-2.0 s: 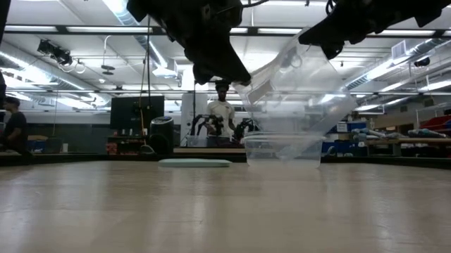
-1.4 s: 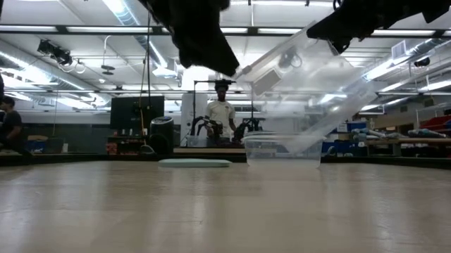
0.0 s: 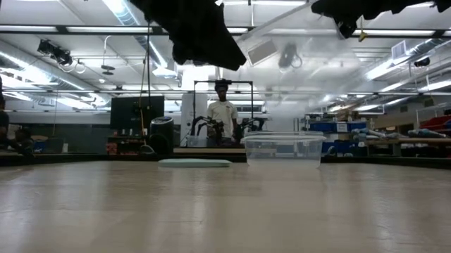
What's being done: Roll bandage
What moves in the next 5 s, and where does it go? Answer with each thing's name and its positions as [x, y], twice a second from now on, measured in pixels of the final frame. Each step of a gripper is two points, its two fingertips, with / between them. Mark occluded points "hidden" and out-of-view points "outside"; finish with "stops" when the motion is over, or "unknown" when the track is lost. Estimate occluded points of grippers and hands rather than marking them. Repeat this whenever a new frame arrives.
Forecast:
clear zipper bag: [303, 62] [302, 53] [304, 53] [287, 72] [282, 85] [281, 90] [280, 91] [277, 90] [273, 88] [269, 92] [265, 96]
robot's left gripper: [239, 67]/[245, 62] [245, 52]/[253, 43] [251, 36]/[253, 34] [246, 47]/[246, 47] [250, 54]/[250, 54] [252, 54]/[252, 54] [250, 58]/[250, 58] [251, 57]/[251, 57] [254, 52]/[254, 52] [257, 57]/[257, 57] [260, 62]/[260, 62]
robot's right gripper: [312, 9]/[312, 9] outside outside [320, 8]/[316, 16] [311, 28]/[307, 36] [286, 36]/[283, 41] [286, 33]/[283, 37] [287, 38]/[285, 40] [289, 48]/[286, 50] [281, 55]/[280, 57] [289, 63]/[288, 69]

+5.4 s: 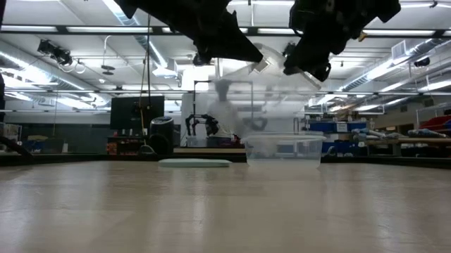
clear zipper bag: [262, 100] [275, 108] [286, 112] [297, 110] [307, 107] [317, 103] [327, 106] [328, 108] [324, 110] [319, 111] [317, 114]
robot's left gripper: [262, 59]/[262, 59] [271, 75]/[271, 75] [269, 77]/[269, 77] [275, 77]/[275, 77] [278, 74]/[278, 74] [278, 73]/[278, 73] [276, 78]/[276, 78] [274, 80]/[274, 80] [274, 80]/[274, 80] stops
robot's right gripper: [287, 65]/[286, 71] [289, 73]/[288, 80] [294, 90]/[292, 96] [294, 61]/[287, 65] [298, 63]/[281, 62] [311, 56]/[284, 59] [325, 59]/[298, 64] [328, 54]/[302, 59] [333, 47]/[306, 54] [393, 33]/[349, 46] outside

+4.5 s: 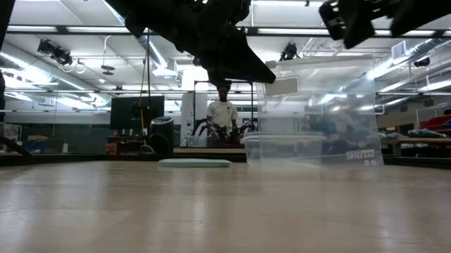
clear zipper bag: [319, 111] [317, 114] [316, 116] [315, 116] [315, 116] [316, 115] [320, 111] [321, 108] [315, 108] [306, 109] [311, 105]
red bandage roll: hidden hidden hidden hidden hidden hidden [313, 4] [299, 12] [290, 22] [301, 29] [324, 36]
robot's left gripper: [274, 80]/[274, 80] [273, 83]/[273, 83] [272, 83]/[272, 83] [272, 83]/[272, 83] [272, 83]/[272, 83] [272, 83]/[272, 83] [274, 80]/[274, 80] [279, 72]/[279, 72] [282, 67]/[282, 67] [282, 65]/[282, 65] [283, 63]/[283, 63]
robot's right gripper: [393, 33]/[349, 46] outside outside outside outside outside [321, 5]/[317, 6] [293, 11]/[290, 11] [287, 25]/[284, 24] [293, 34]/[292, 34] [316, 38]/[312, 41]

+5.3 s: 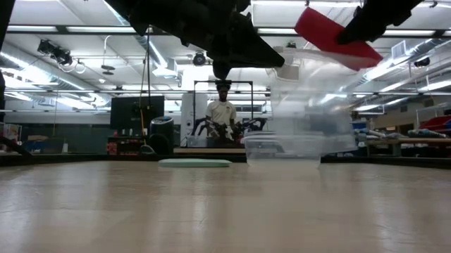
clear zipper bag: [314, 102] [324, 104] [309, 111] [315, 111] [315, 111] [313, 110] [314, 110] [309, 114] [306, 107] [293, 92] [276, 77]
red bandage roll: [338, 39] [370, 8] [376, 87] [390, 131] [396, 147] [399, 159] [411, 163] [415, 163] [411, 163] [407, 162] [407, 162]
robot's left gripper: [283, 63]/[283, 63] [280, 69]/[280, 69] [278, 73]/[278, 73] [277, 74]/[277, 74] [277, 74]/[277, 74] [277, 74]/[277, 74] [276, 75]/[276, 75] [273, 80]/[273, 80] [277, 73]/[277, 73] [285, 48]/[285, 48] [292, 42]/[292, 42]
robot's right gripper: [338, 44]/[335, 49] outside [377, 96]/[363, 100] [404, 142]/[387, 142] [418, 156]/[392, 154] [421, 146]/[390, 144] [364, 83]/[346, 85] [317, 57]/[304, 54] [315, 68]/[301, 65] [316, 78]/[306, 83] [319, 71]/[292, 64]

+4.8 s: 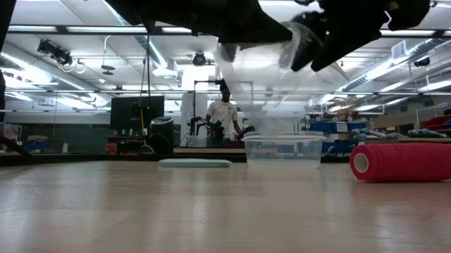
clear zipper bag: [276, 77] [276, 76] [273, 69] [265, 100] [281, 129] [288, 132] [298, 134] stops
robot's left gripper: [292, 36]/[292, 36] [294, 36]/[294, 36] [294, 33]/[294, 33] [287, 58]/[287, 58] [286, 103]/[286, 103] [284, 105]/[284, 105] stops
robot's right gripper: [312, 71]/[293, 71] [315, 68]/[287, 55] [297, 60]/[273, 42] [303, 77]/[280, 61] [311, 112]/[288, 96] [306, 101]/[286, 85] [310, 88]/[291, 73] [316, 75]/[298, 61] [438, 110]/[404, 114] outside/[413, 144] outside/[417, 179]

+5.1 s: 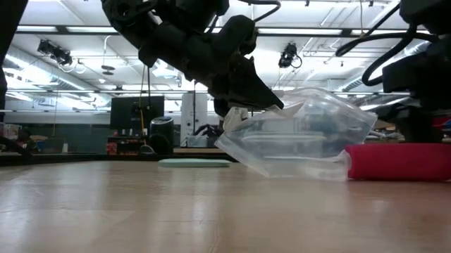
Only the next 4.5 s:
clear zipper bag: [300, 135] [300, 135] [301, 135] [301, 135] [302, 135] [308, 134] [313, 133] [315, 133] stops
red bandage roll: [406, 162] [420, 145] [405, 111] [361, 81] [351, 85] [352, 75] [353, 66] [355, 62] [357, 63] [360, 64]
robot's left gripper: [282, 108]/[282, 108] [282, 108]/[282, 108] [282, 108]/[282, 108] [283, 107]/[283, 107] [283, 107]/[283, 107] [287, 100]/[287, 100] [285, 104]/[285, 104] [285, 103]/[285, 103] [289, 96]/[289, 96] [288, 97]/[288, 97]
robot's right gripper: outside/[419, 183] outside/[440, 178] [447, 111]/[428, 113] [392, 98]/[378, 98] [379, 92]/[364, 91] [384, 90]/[368, 89] [387, 79]/[371, 78] [385, 74]/[369, 74] [388, 77]/[372, 76] [393, 77]/[376, 76]

